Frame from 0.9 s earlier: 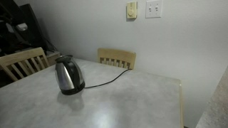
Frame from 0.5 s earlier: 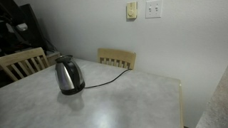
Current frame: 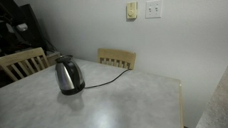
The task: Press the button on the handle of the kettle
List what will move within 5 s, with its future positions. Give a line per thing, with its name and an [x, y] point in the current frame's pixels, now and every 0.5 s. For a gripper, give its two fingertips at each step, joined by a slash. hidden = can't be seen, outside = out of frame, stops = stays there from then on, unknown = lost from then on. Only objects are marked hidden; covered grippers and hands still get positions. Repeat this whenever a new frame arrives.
gripper: [30, 38]/[16, 43] [29, 38]/[15, 42] [27, 33]/[10, 43] [51, 22]/[30, 34] [73, 36]/[53, 41] [73, 46]/[53, 48] [72, 46]/[54, 48] [70, 56]/[60, 55] [71, 56]/[70, 56] [72, 57]/[72, 57] [69, 60]/[69, 60]

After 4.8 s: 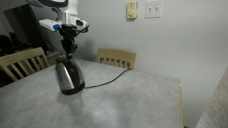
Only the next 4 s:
gripper: [70, 59]/[70, 59] [69, 61]/[69, 61] [68, 62]/[68, 62] [65, 64]/[65, 64] [65, 63]/[65, 63] [65, 59]/[65, 59] [62, 53]/[62, 53] [64, 51]/[58, 50] [66, 49]/[56, 47]

